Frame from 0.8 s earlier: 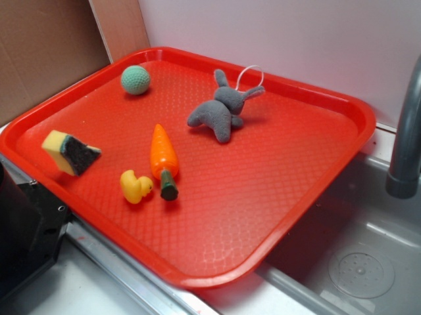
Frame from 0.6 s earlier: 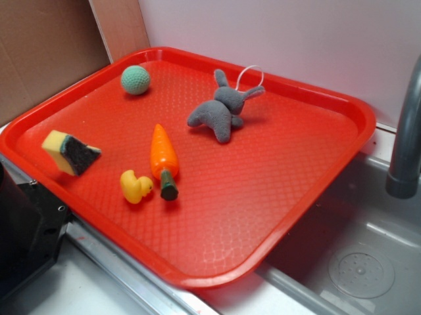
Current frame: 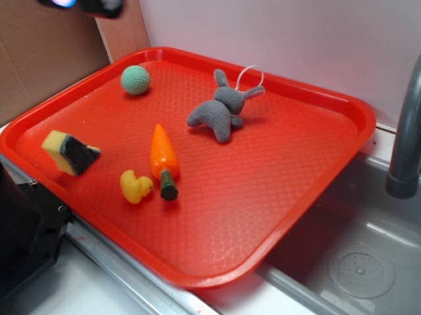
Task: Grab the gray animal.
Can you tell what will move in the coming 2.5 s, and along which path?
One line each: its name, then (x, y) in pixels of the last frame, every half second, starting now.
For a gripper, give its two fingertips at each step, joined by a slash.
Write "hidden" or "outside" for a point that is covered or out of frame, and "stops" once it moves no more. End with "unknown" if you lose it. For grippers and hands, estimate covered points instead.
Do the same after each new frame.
gray plush bunny: (222, 110) (222, 110) (222, 110) (204, 91) (174, 61) (144, 31)
robot's right gripper: (67, 11)/(106, 18) (170, 56)/(209, 65) (203, 97)/(241, 110) (214, 115)/(243, 126) (194, 105)/(219, 114) (147, 47)/(173, 52)

